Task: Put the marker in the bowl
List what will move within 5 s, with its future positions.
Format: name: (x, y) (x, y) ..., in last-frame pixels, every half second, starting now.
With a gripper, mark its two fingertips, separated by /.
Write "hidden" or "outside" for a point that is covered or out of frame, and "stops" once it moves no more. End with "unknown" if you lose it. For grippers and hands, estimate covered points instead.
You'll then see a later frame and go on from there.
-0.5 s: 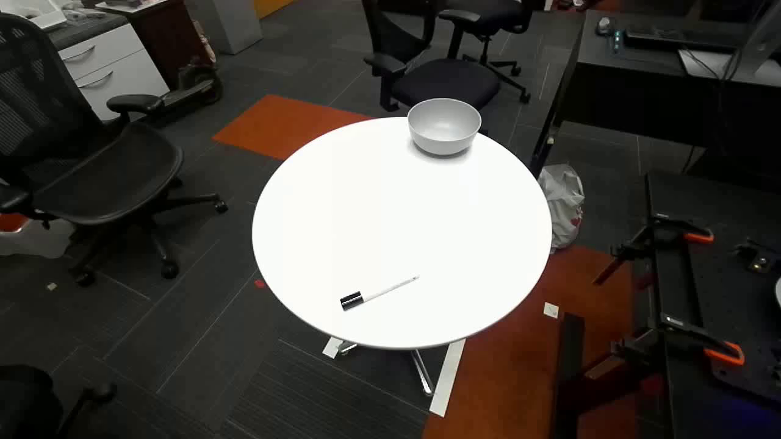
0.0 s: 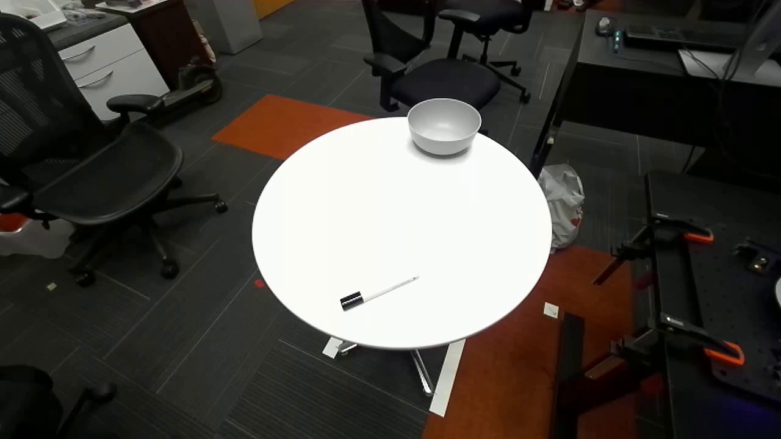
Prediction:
gripper: outside outside outside outside outside (531, 68)/(563, 106) (461, 152)/(493, 189) (399, 210)/(430, 249) (375, 245)/(405, 282) (368, 257)/(395, 291) (369, 268)/(389, 292)

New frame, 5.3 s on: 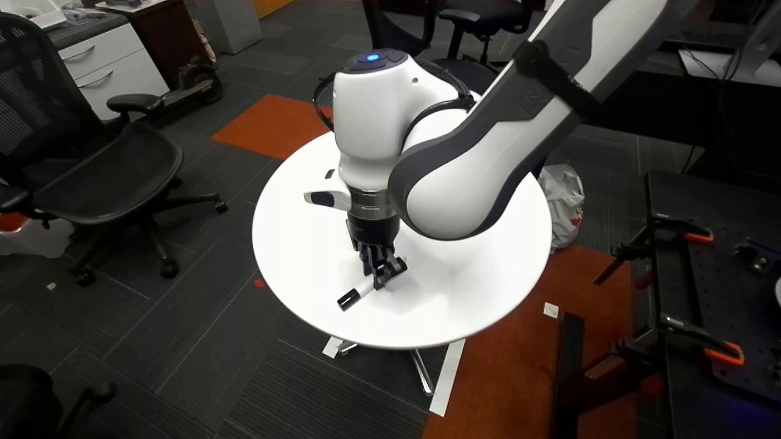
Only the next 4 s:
white marker with black cap: (372, 284) (381, 201) (389, 119) (398, 42) (413, 56) (428, 70) (440, 87) (443, 125) (444, 129)
gripper: (369, 272)/(380, 286) (361, 255)/(367, 263) (350, 133)/(353, 142) (397, 39)/(397, 46) (429, 31)/(428, 38) (439, 58)/(438, 64) (442, 86)/(440, 92) (444, 97)/(439, 110) (446, 89)/(436, 114)

